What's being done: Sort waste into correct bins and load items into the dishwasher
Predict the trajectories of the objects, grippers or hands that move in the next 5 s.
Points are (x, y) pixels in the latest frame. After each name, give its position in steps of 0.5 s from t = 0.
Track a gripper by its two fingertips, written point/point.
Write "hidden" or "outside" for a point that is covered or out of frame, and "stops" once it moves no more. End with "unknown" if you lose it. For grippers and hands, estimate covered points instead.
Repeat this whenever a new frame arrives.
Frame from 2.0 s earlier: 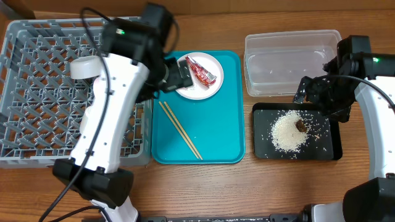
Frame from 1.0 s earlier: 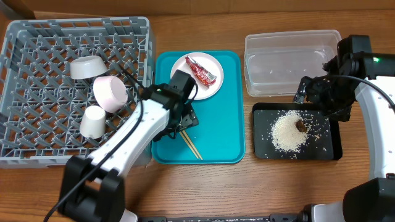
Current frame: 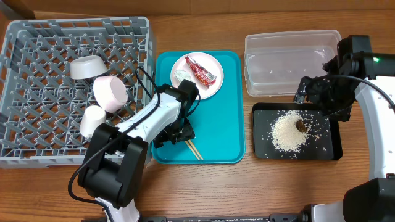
wooden chopstick: (179, 131) (181, 130) (183, 129) (184, 128) (181, 130) (179, 131) (179, 131) (179, 131) (179, 131) (173, 129) (171, 128)
robot's left gripper: (160, 146)/(182, 140) (162, 141)/(187, 134) (166, 142)/(189, 136) (168, 142)/(192, 136) (167, 143)/(191, 137) (167, 143)/(190, 138) (157, 137)/(181, 129) (157, 135)/(181, 126) (157, 140)/(181, 131) (169, 138)/(177, 135) (173, 137)/(173, 137)

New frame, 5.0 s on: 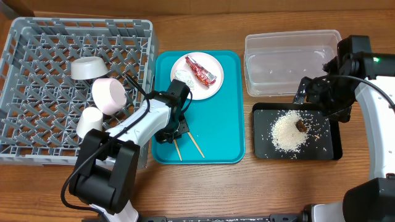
wooden chopstick: (171, 128) (167, 98) (149, 85) (132, 76) (137, 93) stops
wooden chopstick: (186, 128) (186, 128) (186, 128) (186, 128) (186, 128) (186, 128) (186, 128) (186, 128) (185, 129) (183, 121) (152, 73)
robot's left gripper: (173, 137)/(173, 137) (170, 107)/(170, 107) (128, 82)/(129, 82) (133, 87)/(133, 87) (129, 88)/(137, 88) (158, 95)/(166, 94) (187, 117)/(200, 114) (180, 134)/(195, 127) (187, 131)/(187, 131) (184, 123)/(184, 123) (152, 75)/(152, 75)

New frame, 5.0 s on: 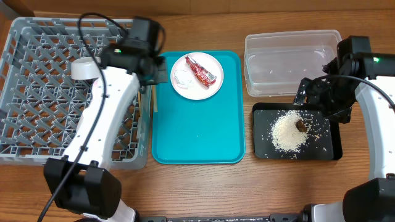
wooden chopstick: (152, 73) (128, 76) (131, 84) (134, 92) (135, 96) stops
crumpled white tissue: (185, 79) (185, 79) (185, 79) (185, 79) (185, 79) (185, 79) (185, 79) (185, 79) (186, 78) (218, 55) (256, 54)
robot's left gripper: (152, 75)/(152, 75) (129, 78)/(129, 78) (125, 87)/(136, 86) (119, 93)/(140, 89) (78, 110)/(104, 94) stops
robot's right gripper: (294, 103)/(325, 115) (294, 103)/(325, 116) (291, 93)/(321, 106) (253, 80)/(282, 82) (217, 42)/(248, 37) (181, 75)/(203, 65) (179, 84)/(194, 77) (185, 85)/(191, 82) (192, 89)/(192, 89) (218, 52)/(218, 52) (265, 41)/(277, 44)

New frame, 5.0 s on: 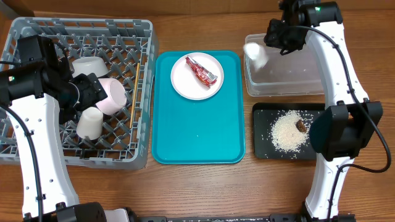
crumpled white tissue: (256, 54) (285, 68) stops
red wrapper: (201, 72) (201, 72) (201, 72) (201, 72) (202, 73) (248, 17) (258, 47) (265, 72) stops
pale pink plate: (197, 76) (197, 76) (197, 76) (197, 76) (197, 76) (197, 76) (197, 76) (197, 76) (197, 76) (197, 76) (189, 84)
robot's left gripper: (79, 111)/(104, 94) (78, 110)/(104, 94) (78, 110)/(104, 94) (78, 110)/(104, 94) (78, 110)/(104, 94) (78, 110)/(105, 93) (78, 108)/(105, 90) (110, 87)/(140, 77) (161, 66)/(192, 68) (204, 77)/(229, 90) (203, 101)/(213, 108)
robot's right gripper: (265, 41)/(277, 44) (238, 40)/(256, 43) (195, 66)/(215, 61) (196, 79)/(213, 73) (208, 80)/(209, 80) (254, 36)/(254, 36) (283, 45)/(294, 50) (320, 55)/(330, 63) (338, 72)/(349, 80) (310, 96)/(324, 104) (306, 96)/(319, 103)

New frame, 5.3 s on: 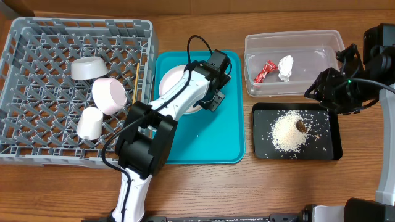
pale pink plate: (185, 89) (183, 77) (164, 53) (152, 51) (145, 60) (141, 66) stops
robot's left gripper: (207, 103)/(208, 103) (212, 83)/(212, 83) (183, 50)/(183, 50) (165, 43)/(165, 43) (153, 50)/(153, 50) (121, 61)/(144, 51) (89, 67)/(120, 57) (91, 78)/(123, 68) (105, 134)/(136, 123) (96, 139)/(131, 133) (93, 144)/(130, 139)
robot's right gripper: (306, 96)/(319, 103) (305, 96)/(320, 102) (305, 95)/(320, 103) (306, 96)/(322, 103) (306, 96)/(322, 103) (305, 93)/(325, 102) (284, 50)/(315, 57) (271, 81)/(301, 86) (277, 85)/(309, 90) (294, 112)/(329, 114) (296, 123)/(331, 125)

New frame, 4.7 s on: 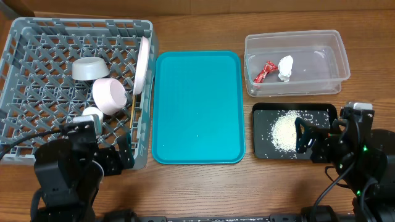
robot's left gripper: (91, 140)/(128, 135) (93, 144)/(130, 139) (93, 144)/(130, 139) (93, 145)/(130, 140) (93, 145)/(130, 140) (93, 145)/(130, 140) (94, 146)/(130, 141) (94, 146)/(130, 141) (97, 151)/(134, 147) (108, 134)/(143, 135) (105, 123)/(140, 125)
robot's right gripper: (297, 120)/(333, 122) (296, 123)/(331, 125) (298, 128)/(334, 130) (297, 124)/(331, 124) (299, 119)/(333, 117) (293, 123)/(324, 124) stops

